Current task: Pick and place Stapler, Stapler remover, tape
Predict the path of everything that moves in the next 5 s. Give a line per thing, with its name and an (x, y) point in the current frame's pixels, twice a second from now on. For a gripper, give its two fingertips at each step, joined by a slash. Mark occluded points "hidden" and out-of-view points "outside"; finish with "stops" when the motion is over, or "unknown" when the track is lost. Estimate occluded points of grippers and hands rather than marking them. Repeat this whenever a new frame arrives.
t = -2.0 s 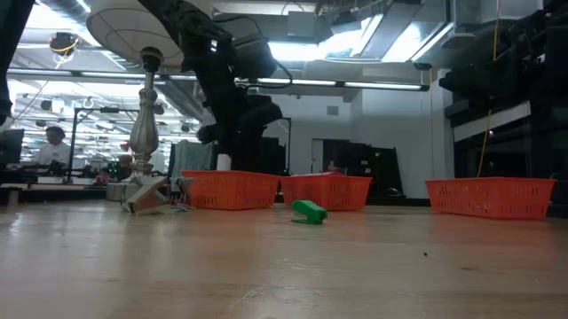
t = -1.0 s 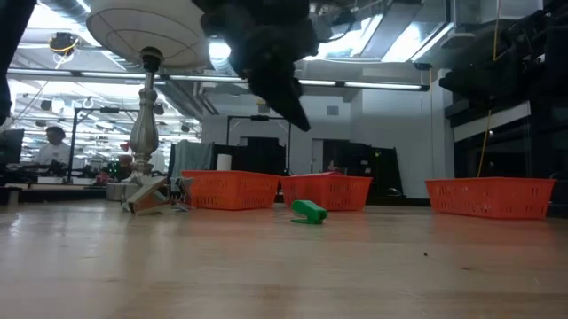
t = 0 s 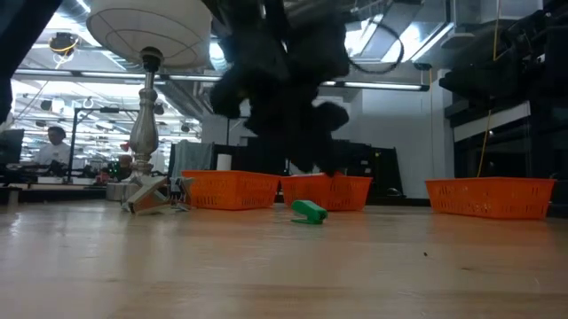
green stapler: (309, 212) (309, 212) (307, 205) (301, 188) (302, 145) (295, 121) hidden hidden hidden hidden hidden
robot's left gripper: (329, 173)/(305, 169) (311, 228)/(287, 233) (307, 224)/(300, 225) (302, 195)/(297, 197) (304, 141)/(301, 143) (294, 126)/(293, 127) (254, 148)/(253, 149) (228, 165)/(228, 167) (237, 162)/(238, 165) (265, 143)/(266, 144) (270, 141)/(271, 141)
robot's right gripper: (445, 79)/(440, 84) (445, 79)/(439, 84) (445, 79)/(439, 84) (445, 79)/(439, 84) (445, 79)/(439, 84) (445, 79)/(440, 84) (445, 79)/(439, 84) (445, 79)/(439, 84) (445, 79)/(439, 84) (445, 79)/(440, 84) (448, 63)/(441, 70)

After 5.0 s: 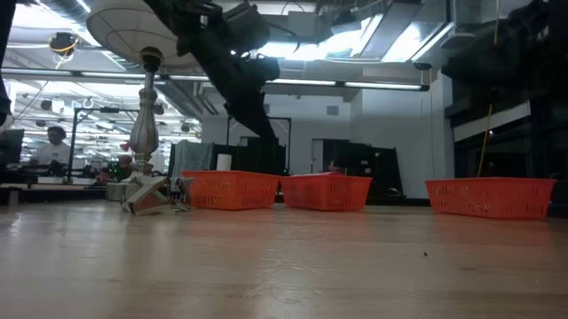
orange plastic basket: (490, 198) (490, 198) (490, 198) (490, 198) (490, 198) (480, 197) (454, 196) (424, 196) (367, 192) (330, 193) (324, 193)
robot's right gripper: (448, 63)/(441, 70) (441, 96)/(437, 99) (449, 135)/(455, 139) (465, 167)/(473, 170) (476, 190)/(485, 192) (461, 201)/(469, 205) (427, 202)/(434, 210) (396, 174)/(402, 185) (351, 182)/(354, 194) (310, 167)/(310, 180) (313, 85)/(305, 100)

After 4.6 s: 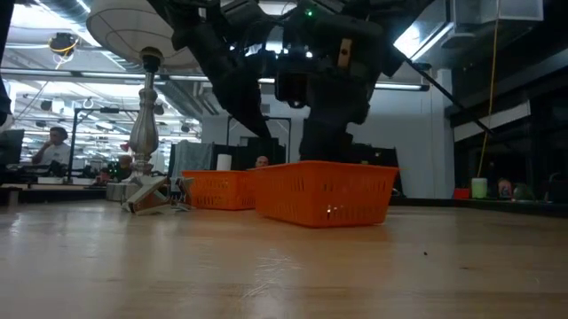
robot's left gripper: (268, 140)/(267, 140) (267, 140)/(267, 139) (258, 125)/(257, 123) (247, 101)/(247, 98) (220, 114)/(220, 111) (205, 119)/(205, 115) (187, 117)/(184, 113) (143, 148)/(135, 145) (149, 167)/(141, 169) (156, 168)/(146, 171) (151, 187)/(140, 192)
robot's right gripper: (305, 159)/(304, 172) (319, 80)/(312, 92) (442, 61)/(427, 73) (471, 70)/(457, 78) (470, 68)/(458, 74) (450, 81)/(443, 84) stops

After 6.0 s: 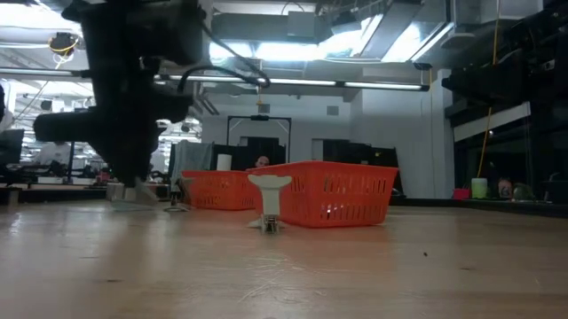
white staple remover: (134, 195) (126, 192) (119, 189) (171, 167) (239, 139) (265, 144) (292, 149) hidden hidden hidden hidden
robot's left gripper: (143, 179)/(132, 183) (139, 182)/(133, 185) (133, 182)/(133, 182) (197, 155)/(197, 156) (253, 126)/(253, 126) (276, 110)/(276, 110) (307, 133)/(307, 133) (313, 131)/(314, 131) (299, 132)/(300, 130) (239, 140)/(239, 140) (187, 168)/(183, 169)

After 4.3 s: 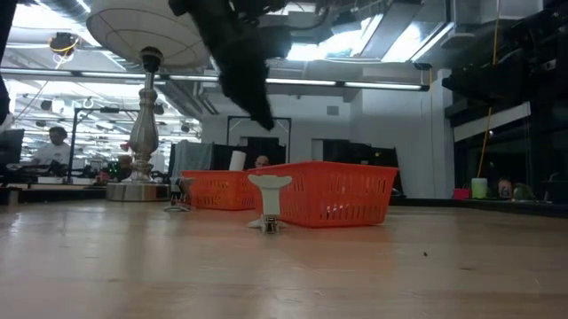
white staple remover: (179, 194) (179, 194) (179, 194) (179, 194) (174, 192) (168, 188) (199, 175) (231, 158) (281, 122) (310, 116) (318, 124)
robot's left gripper: (273, 127)/(274, 126) (201, 156)/(199, 157) (191, 164)/(188, 168) (192, 182)/(189, 187) (190, 185)/(190, 185) (200, 196)/(200, 196) (228, 179)/(228, 179) (262, 158)/(262, 158) (313, 112)/(313, 112) (344, 105)/(344, 105) (350, 110)/(350, 110)

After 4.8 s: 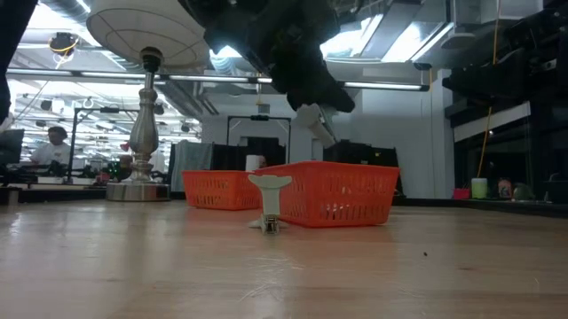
white staple remover: (270, 203) (270, 203) (270, 203) (270, 203) (270, 203) (269, 203) (265, 203) (267, 203) (276, 203) (279, 202) (286, 195)
robot's left gripper: (350, 109)/(350, 109) (349, 113)/(348, 110) (330, 121)/(331, 113) (255, 145)/(255, 134) (244, 149)/(244, 135) (250, 169)/(253, 154) (241, 173)/(244, 160) (231, 176)/(233, 164) (248, 196)/(249, 186) (262, 194)/(263, 184) (261, 187)/(261, 185)

